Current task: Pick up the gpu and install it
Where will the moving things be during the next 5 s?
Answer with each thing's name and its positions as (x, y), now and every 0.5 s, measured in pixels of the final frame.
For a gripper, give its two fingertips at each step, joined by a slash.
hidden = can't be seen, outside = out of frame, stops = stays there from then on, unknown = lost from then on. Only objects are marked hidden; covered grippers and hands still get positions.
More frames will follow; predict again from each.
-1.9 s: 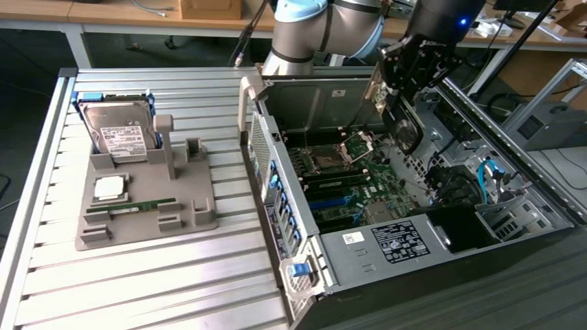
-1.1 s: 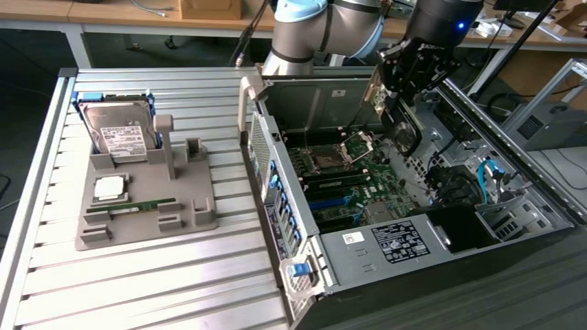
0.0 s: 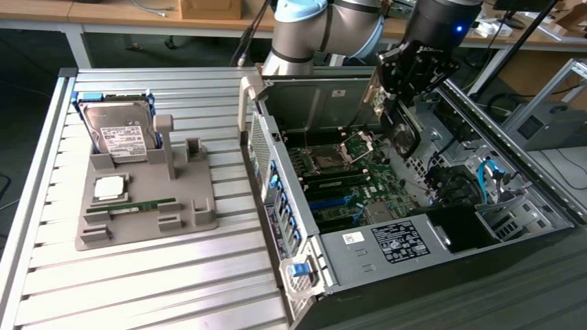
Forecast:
graphics card: (393, 115) (392, 116) (391, 117) (390, 118) (389, 119) (389, 121) (388, 122) (387, 123) stops
gripper: (399, 108)/(390, 109) (399, 110)/(389, 110) (398, 110)/(389, 111) (398, 112)/(388, 112) (397, 113)/(388, 113) (396, 114)/(387, 114) (396, 115)/(386, 115) (395, 116)/(386, 116) stops

